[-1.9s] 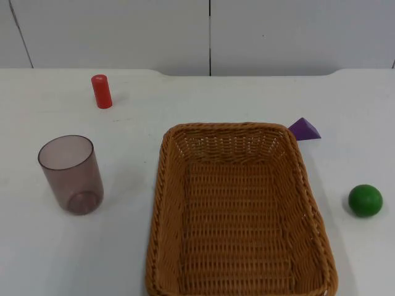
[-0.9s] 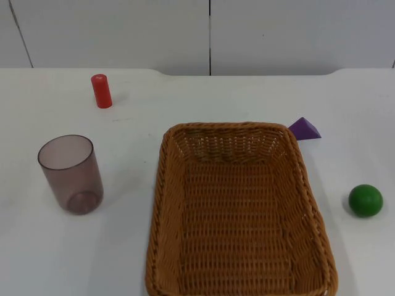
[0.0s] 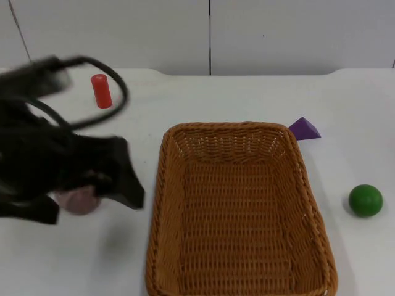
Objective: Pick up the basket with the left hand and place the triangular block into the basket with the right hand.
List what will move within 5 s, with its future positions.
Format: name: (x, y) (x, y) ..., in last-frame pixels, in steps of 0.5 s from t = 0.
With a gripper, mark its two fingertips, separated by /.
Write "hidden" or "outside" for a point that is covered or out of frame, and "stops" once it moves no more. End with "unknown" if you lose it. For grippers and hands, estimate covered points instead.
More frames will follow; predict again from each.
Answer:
brown wicker basket: (239, 212) (239, 212) (239, 212) (243, 214) (247, 216) (255, 207) (238, 97) (164, 64) (159, 56) (175, 56) (189, 59)
robot's left gripper: (66, 218)/(132, 205) (122, 204)/(181, 192) (141, 212)/(198, 199) (152, 214)/(206, 201) (179, 226)/(198, 222) (190, 214)/(197, 212) (174, 113)/(182, 109) (86, 71)/(94, 68) (98, 69)/(105, 65) (102, 69)/(109, 64) (127, 73)/(135, 69)
robot's right gripper: outside outside outside outside outside outside outside outside (392, 67)/outside (341, 103)/(357, 76) (303, 136)/(314, 107)

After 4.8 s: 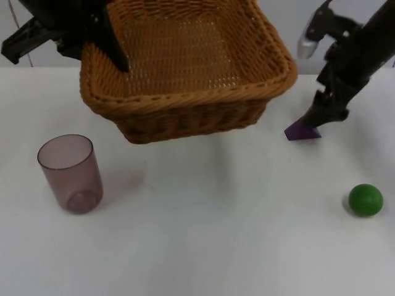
brown wicker basket: (186, 58) (193, 60) (199, 60) (215, 65) (244, 75) (263, 78) (267, 77) (270, 76) stops
purple triangular block: (302, 130) (302, 130) (302, 130) (320, 107) (349, 75) hidden hidden (287, 56) (287, 64) stops
robot's left gripper: (118, 72)/(125, 67) (128, 73)/(136, 69) (129, 70)/(136, 66) (143, 74)/(151, 69) (161, 81)/(169, 77) (183, 80)/(191, 76) (189, 81)/(197, 77) (190, 76)/(198, 72) stops
robot's right gripper: (310, 122)/(321, 92) (302, 151)/(310, 121) (299, 140)/(303, 130) (307, 118)/(316, 111) (367, 25)/(381, 20) outside outside (275, 48)/(292, 41) (261, 56)/(307, 36) outside outside

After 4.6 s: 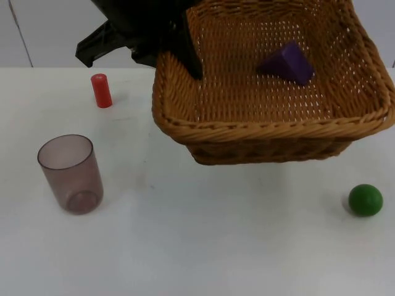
brown wicker basket: (272, 77) (271, 78) (270, 79) (268, 92) (265, 120) (256, 156) (255, 165) (253, 168) (252, 171) stops
purple triangular block: (287, 65) (287, 65) (286, 65) (282, 90) (278, 121) (270, 158) (268, 166) (270, 170) (271, 174) stops
robot's left gripper: (192, 77)/(200, 73) (192, 77)/(200, 73) (192, 77)/(200, 73) (194, 99)/(202, 95) (200, 130)/(207, 127) (199, 163)/(205, 161) (198, 170)/(205, 168) (180, 169)/(226, 152) (154, 81)/(207, 77) outside outside

